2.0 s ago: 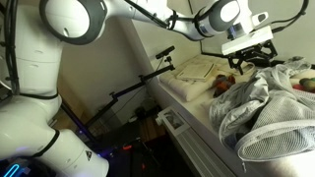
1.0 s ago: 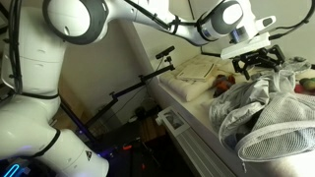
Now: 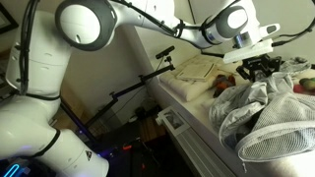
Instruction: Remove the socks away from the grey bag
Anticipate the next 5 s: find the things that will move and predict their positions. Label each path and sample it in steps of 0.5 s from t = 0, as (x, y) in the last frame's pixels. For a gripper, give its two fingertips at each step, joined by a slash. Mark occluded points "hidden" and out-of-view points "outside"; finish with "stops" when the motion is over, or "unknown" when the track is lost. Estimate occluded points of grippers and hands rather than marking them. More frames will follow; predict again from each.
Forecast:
gripper: (272, 85)/(258, 87) (271, 81)/(263, 83) (277, 77)/(268, 79) (280, 75)/(265, 79) (283, 71)/(254, 78) (283, 70)/(254, 78) (283, 70)/(254, 78) (282, 73)/(253, 79) (282, 72)/(253, 79) (278, 74)/(260, 79) (270, 75)/(265, 76)

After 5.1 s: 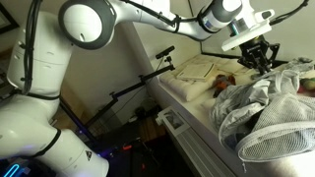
grey patterned socks: (286, 69) (277, 64) (268, 59) (256, 62) (244, 65) (239, 69) (239, 73) stops
gripper: (270, 74)/(265, 75) (264, 59)/(260, 61) (250, 53)/(246, 55) (239, 53)/(236, 55) (230, 51)/(227, 53) (233, 48)/(222, 56) (245, 47)/(227, 59) (257, 63)/(234, 72) (261, 70)/(237, 79) (261, 66)/(235, 76) (260, 71)/(233, 80)

